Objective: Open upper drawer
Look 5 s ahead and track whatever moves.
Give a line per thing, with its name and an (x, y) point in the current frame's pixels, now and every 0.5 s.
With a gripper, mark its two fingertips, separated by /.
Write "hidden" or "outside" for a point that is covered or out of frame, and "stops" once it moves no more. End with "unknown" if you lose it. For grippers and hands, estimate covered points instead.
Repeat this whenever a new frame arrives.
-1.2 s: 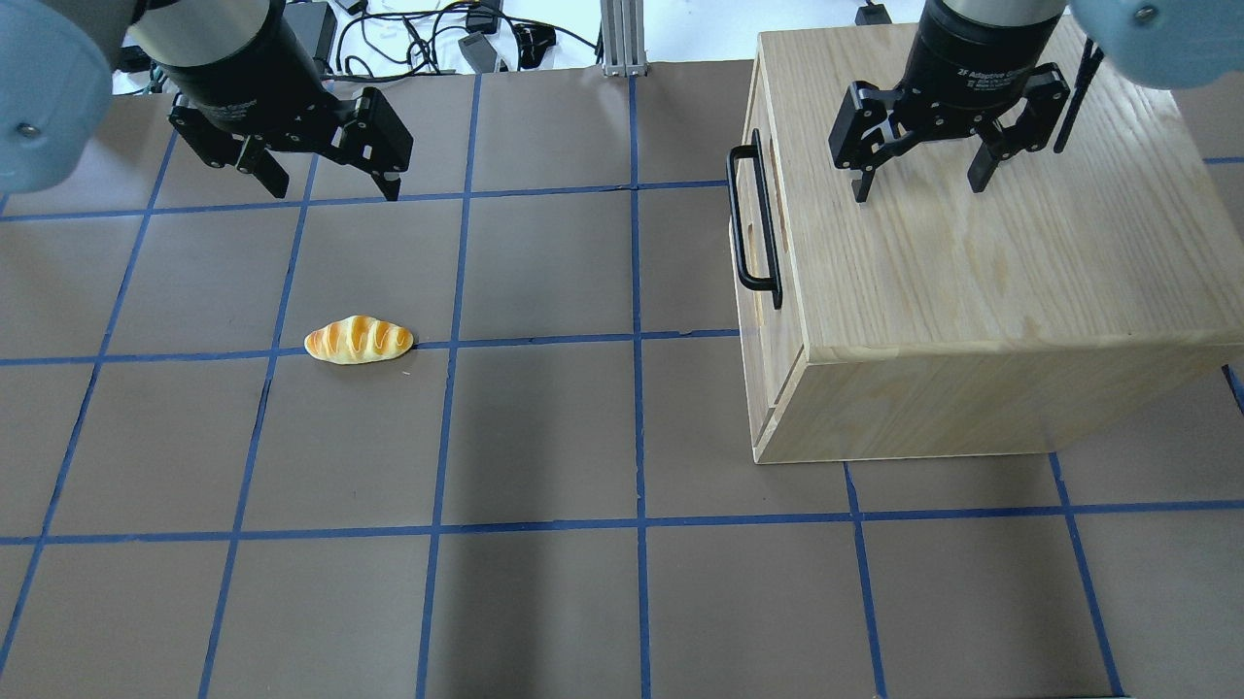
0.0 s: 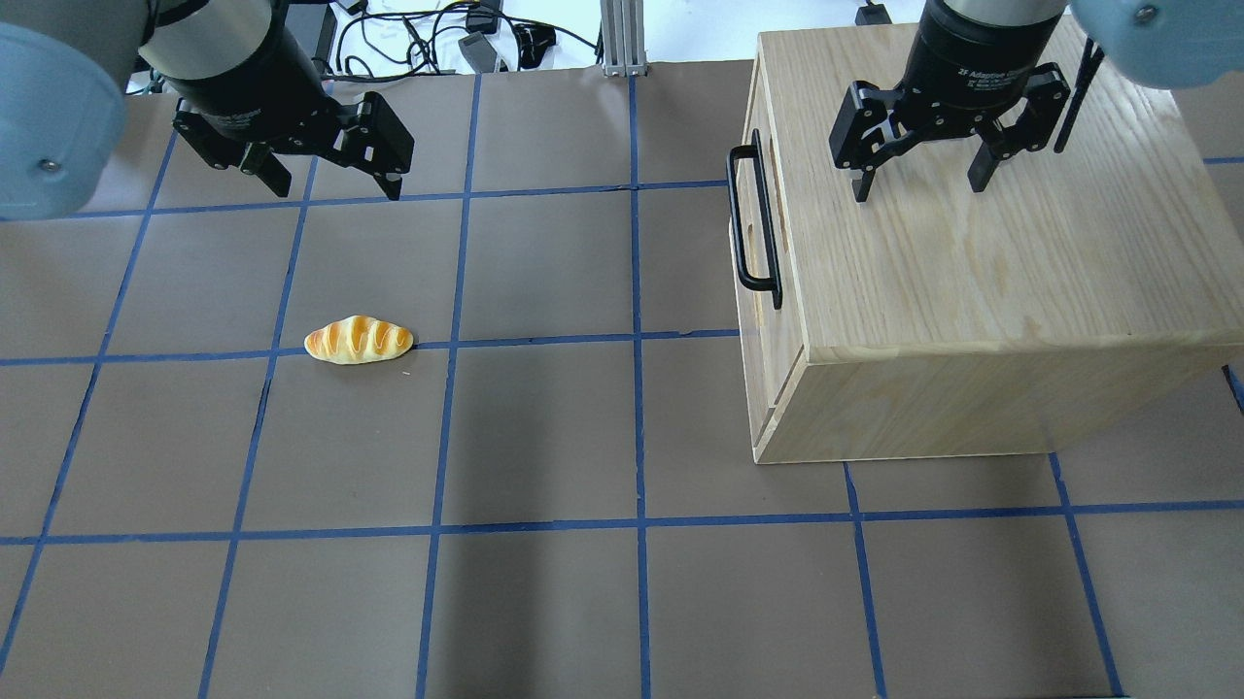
wooden drawer with black handle: (929, 225) (929, 225) (929, 225) (929, 225) (929, 225) (929, 225) (929, 225) (929, 225) (925, 225) (900, 226) (861, 228)
robot's left gripper: (291, 188)/(393, 191) (281, 195)/(384, 194) (354, 181)/(445, 158) (502, 181)/(583, 150) (611, 206)/(690, 172) (660, 226)/(738, 188) (671, 240)/(749, 202) (669, 249)/(746, 212) (658, 249)/(737, 218) (632, 253)/(713, 234) (593, 252)/(674, 237)

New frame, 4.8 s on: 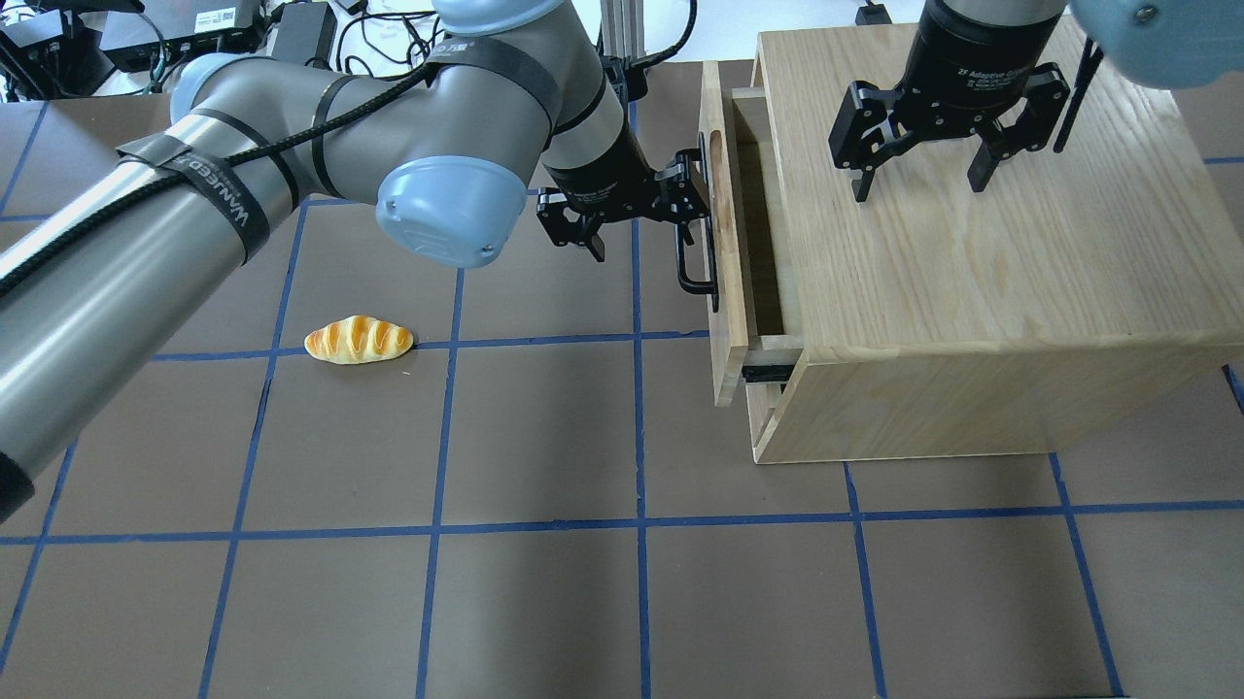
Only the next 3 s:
wooden drawer with black handle: (873, 227) (838, 229) (793, 231) (757, 233) stops
robot's left gripper: (605, 254)/(686, 239) (567, 250)/(648, 236) (524, 251)/(604, 239) (476, 254)/(556, 242) (443, 252)/(523, 238) (388, 235)/(473, 224) (290, 205)/(388, 203)

